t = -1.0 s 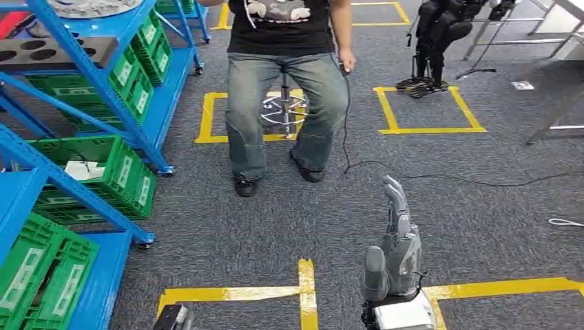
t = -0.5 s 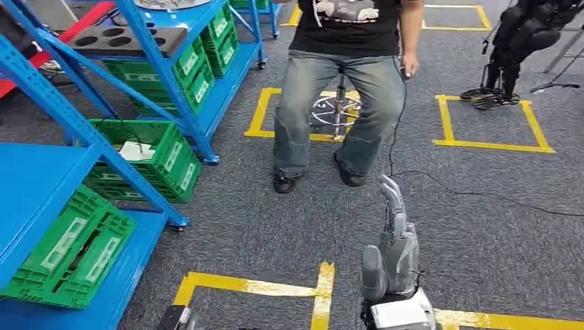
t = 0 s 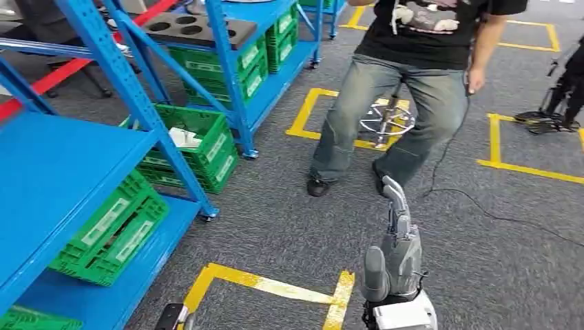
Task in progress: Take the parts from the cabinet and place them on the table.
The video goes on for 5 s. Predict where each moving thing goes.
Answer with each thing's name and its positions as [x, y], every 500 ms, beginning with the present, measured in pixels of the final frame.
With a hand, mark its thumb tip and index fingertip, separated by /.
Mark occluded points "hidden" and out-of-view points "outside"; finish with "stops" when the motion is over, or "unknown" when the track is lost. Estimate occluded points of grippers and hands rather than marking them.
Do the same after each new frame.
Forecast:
right robot hand: [375, 249]/[385, 178] [375, 250]/[386, 179] [375, 251]/[386, 180] [375, 248]/[388, 179] [377, 248]/[388, 178] [378, 247]/[388, 176] [378, 248]/[388, 178] [379, 249]/[391, 179] [379, 261]/[410, 187] [408, 280]/[475, 213] [517, 270]/[583, 270]

